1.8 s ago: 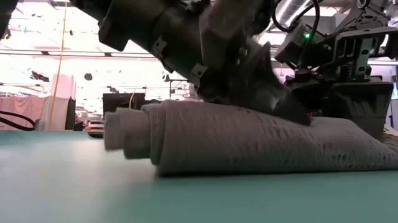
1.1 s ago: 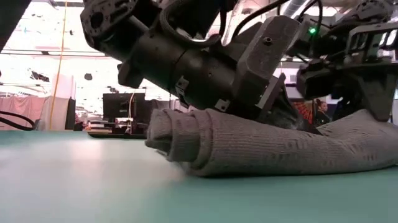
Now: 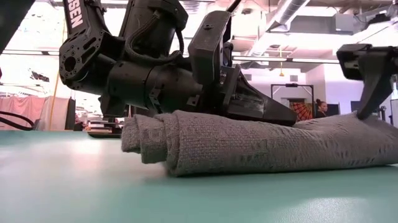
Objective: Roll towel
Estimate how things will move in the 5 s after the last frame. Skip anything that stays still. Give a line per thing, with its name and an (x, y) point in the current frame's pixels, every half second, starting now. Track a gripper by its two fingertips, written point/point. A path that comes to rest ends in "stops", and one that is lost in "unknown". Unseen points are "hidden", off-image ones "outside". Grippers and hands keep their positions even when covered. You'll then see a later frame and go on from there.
grey rolled towel: (264, 144) (250, 138) (277, 138) (268, 136) (259, 135) (252, 134) (253, 137) (254, 143) (244, 143) (233, 143) (225, 142)
left gripper: (295, 122)/(292, 122) (298, 121)/(294, 121) (306, 105)/(302, 107) (291, 98)/(286, 99) (276, 90)/(270, 92) (249, 87)/(242, 89) (189, 109)/(183, 109) (181, 146)/(176, 143) (184, 135)/(179, 134) (188, 123)/(181, 125) (192, 113)/(183, 116)
right gripper: (397, 127)/(361, 119) (371, 163)/(353, 136) (397, 152)/(374, 133) (388, 145)/(367, 131) (378, 138)/(359, 128) (371, 133)/(353, 126) (370, 133)/(353, 126) (369, 128)/(351, 124) (368, 106)/(344, 111) (367, 84)/(338, 98) (375, 74)/(345, 89)

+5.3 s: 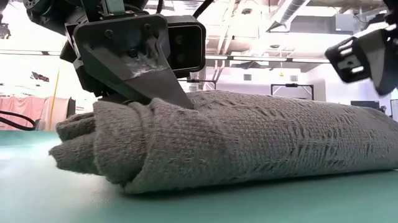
grey rolled towel: (226, 140) (210, 139) (202, 144) (197, 140) (195, 146) (195, 150) (194, 150) (178, 147) (190, 127) (196, 132) (198, 134)
left gripper: (194, 110)/(185, 115) (195, 96)/(186, 108) (96, 120)/(93, 118) (108, 63)/(101, 68) (138, 105)/(132, 105) (161, 140)/(157, 136) (156, 142)/(155, 137) (155, 126)/(152, 124) (211, 79)/(199, 84) (252, 102)/(243, 105) (307, 83)/(296, 89)
right gripper: (397, 97)/(382, 95) (353, 148)/(318, 135) (335, 144)/(305, 138) (334, 141)/(305, 136) (332, 138)/(303, 137) (344, 128)/(308, 130) (383, 113)/(329, 108) (337, 163)/(312, 139) (397, 141)/(357, 123) (397, 134)/(361, 121) (358, 136)/(335, 124)

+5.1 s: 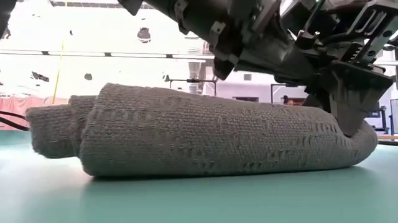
grey rolled towel: (199, 134) (210, 134) (212, 133) (213, 135) (215, 140) (213, 140) (201, 131) (190, 123) (188, 120) (176, 123) (160, 129)
left gripper: (318, 79)/(307, 85) (288, 100)/(279, 103) (246, 100)/(235, 103) (199, 111)/(191, 111) (173, 139)/(169, 134) (187, 141)/(181, 137) (202, 108)/(191, 112) (217, 76)/(202, 87) (215, 70)/(200, 83) (196, 65)/(181, 80) (134, 68)/(119, 81)
right gripper: (349, 136)/(330, 125) (328, 133)/(312, 124) (325, 133)/(309, 124) (323, 132)/(308, 124) (324, 133)/(309, 124) (330, 130)/(314, 121) (336, 120)/(318, 113) (342, 111)/(323, 105) (377, 69)/(333, 89) (350, 107)/(313, 109) (301, 134)/(278, 124)

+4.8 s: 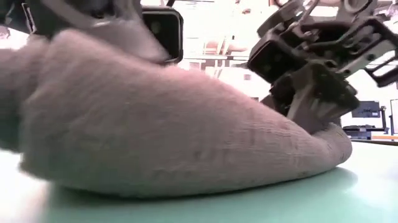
grey rolled towel: (159, 127) (162, 133) (165, 136) (165, 137) (164, 138) (165, 145) (171, 147) (168, 148) (165, 149) (163, 149) (161, 150)
left gripper: (169, 60)/(152, 77) (81, 79)/(69, 87) (46, 90)/(37, 92) (92, 86)/(83, 89) (203, 66)/(198, 91) (186, 120)/(180, 122) (194, 121)/(187, 125) (192, 121)/(185, 125) (190, 121)/(183, 125) (188, 122)/(181, 125) (186, 122)/(180, 125)
right gripper: (307, 134)/(284, 123) (292, 133)/(270, 125) (282, 133)/(261, 127) (281, 133)/(261, 127) (280, 132)/(259, 126) (279, 131)/(256, 126) (284, 90)/(274, 102) (341, 112)/(295, 114) (397, 134)/(316, 126) (374, 145)/(311, 129) (351, 156)/(307, 132)

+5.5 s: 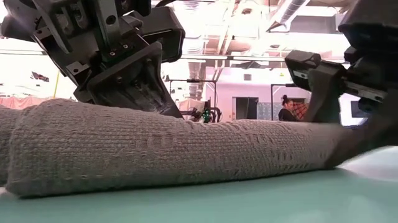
grey rolled towel: (159, 151) (160, 146) (161, 141) (167, 134) (174, 130) (181, 130) (187, 133) (187, 136) (186, 138) (182, 138) (173, 139)
left gripper: (185, 122)/(178, 125) (163, 115)/(161, 117) (141, 107)/(145, 108) (170, 68)/(141, 73) (213, 44)/(167, 56) (258, 57)/(233, 75) (264, 104)/(256, 109) (254, 131)/(249, 128) (251, 138)/(247, 134) (247, 138)/(244, 134) (232, 136)/(229, 132)
right gripper: (327, 167)/(302, 136) (327, 162)/(306, 132) (326, 156)/(309, 128) (340, 145)/(320, 124) (343, 136)/(321, 121) (322, 132)/(306, 121) (305, 132)/(294, 121) (287, 116)/(287, 113) (275, 90)/(272, 108) (270, 101)/(261, 110) (245, 133)/(241, 130)

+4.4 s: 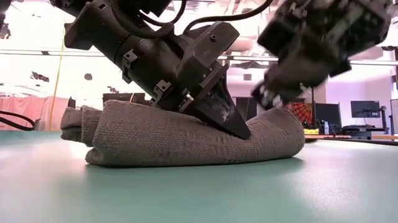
grey rolled towel: (183, 138) (174, 139) (166, 139) (158, 141) (162, 138) (163, 137) (128, 135) (64, 133) (43, 133) (34, 136) (19, 136)
left gripper: (248, 138)/(245, 134) (241, 138)/(239, 133) (193, 128)/(188, 127) (175, 130)/(171, 127) (218, 86)/(206, 93) (249, 111)/(234, 115) (221, 134)/(211, 132) (158, 132)/(150, 129) (98, 113)/(86, 112) (71, 127)/(62, 124) (28, 139)/(25, 134)
right gripper: (275, 94)/(266, 105) (246, 133)/(243, 129) (238, 136)/(234, 133) (233, 136)/(228, 133) (240, 116)/(236, 113) (298, 52)/(301, 62) (331, 33)/(337, 44) (336, 34)/(343, 44) stops

